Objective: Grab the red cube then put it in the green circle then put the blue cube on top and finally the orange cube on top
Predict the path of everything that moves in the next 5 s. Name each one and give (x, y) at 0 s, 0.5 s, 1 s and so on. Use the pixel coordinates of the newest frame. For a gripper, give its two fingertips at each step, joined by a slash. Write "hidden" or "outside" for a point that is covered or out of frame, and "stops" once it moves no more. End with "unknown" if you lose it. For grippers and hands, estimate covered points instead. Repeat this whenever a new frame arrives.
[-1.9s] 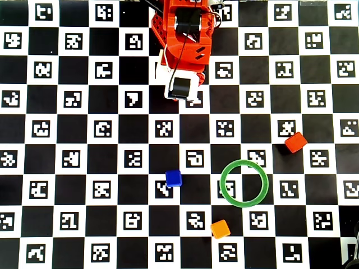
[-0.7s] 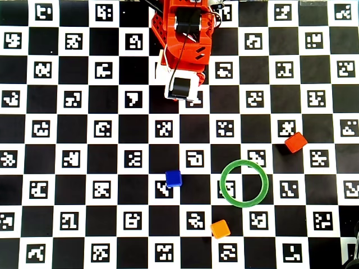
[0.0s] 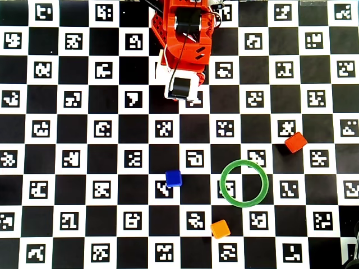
red robot gripper: (175, 100)/(178, 100) (175, 100)/(178, 100) (175, 100)/(178, 100) (176, 102)/(180, 102) (178, 103)/(184, 104) (205, 99)/(213, 103) (258, 101)/(266, 107) (284, 111)/(294, 121) (287, 121)/(303, 138) (290, 131)/(312, 154) (290, 136)/(313, 161)

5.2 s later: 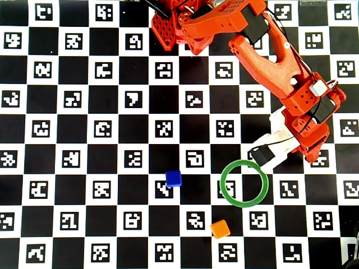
red cube: (296, 142) (296, 142) (295, 142) (291, 141) (284, 140) hidden hidden hidden hidden hidden (244, 182)
red robot gripper: (289, 136)/(311, 161) (291, 135)/(307, 155) (291, 136)/(300, 149) (287, 135)/(296, 148) (275, 142)/(284, 156) (263, 164)/(270, 179) (254, 178)/(258, 194) (249, 180)/(252, 196) (247, 177)/(250, 194) (245, 176)/(248, 192) (244, 175)/(247, 191)

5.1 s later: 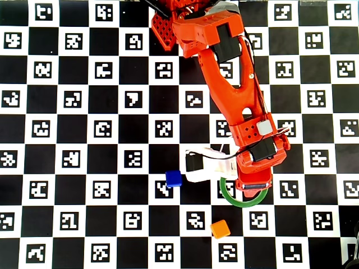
red robot gripper: (243, 174)/(246, 191) (242, 172)/(246, 205) (243, 175)/(248, 212) (245, 168)/(252, 205) (212, 165)/(217, 200) (180, 163)/(182, 195) (170, 164)/(172, 195) (175, 167)/(180, 199) (175, 168)/(181, 201) (174, 169)/(181, 202) (174, 170)/(177, 190)

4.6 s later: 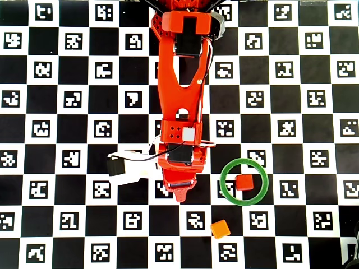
blue cube: hidden hidden hidden hidden hidden (238, 174) (253, 180) (251, 185) (248, 183) hidden hidden
red robot gripper: (174, 169)/(181, 202) (174, 170)/(176, 187) (174, 168)/(177, 184) (183, 166)/(186, 183) (210, 165)/(213, 182) (237, 166)/(241, 183) (252, 172)/(256, 189) (250, 177)/(254, 194) (247, 175)/(251, 192) (245, 173)/(252, 201) (245, 173)/(253, 206)

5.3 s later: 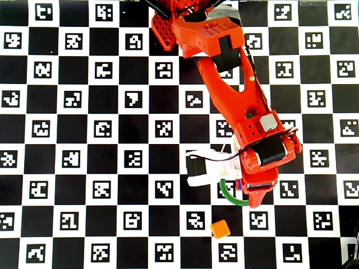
orange cube: (220, 229) (220, 229) (220, 229) (220, 229) (220, 229) (220, 228) (220, 227) (219, 226) (220, 214) (233, 195) (245, 177)
red robot gripper: (245, 172)/(254, 208) (241, 190)/(252, 229) (237, 202)/(249, 241) (227, 210)/(240, 248) (218, 219)/(231, 254) (218, 219)/(228, 248) (218, 219)/(225, 241) (218, 219)/(223, 235) (218, 205)/(224, 223) (231, 187)/(237, 205) (244, 169)/(249, 187)

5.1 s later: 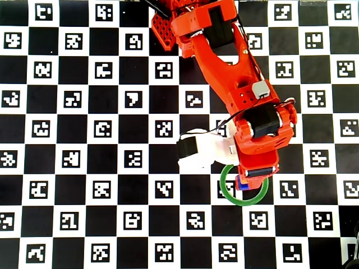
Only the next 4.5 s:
orange cube: (248, 174) (255, 176) (253, 177) (251, 179) (249, 181) stops
red robot gripper: (247, 165)/(252, 184) (253, 167)/(258, 185) (252, 169)/(256, 187) (250, 171)/(254, 189) (248, 172)/(252, 191) (247, 172)/(253, 198) (246, 171)/(255, 213) (227, 157)/(236, 194) (205, 146)/(214, 172) (180, 139)/(187, 144)

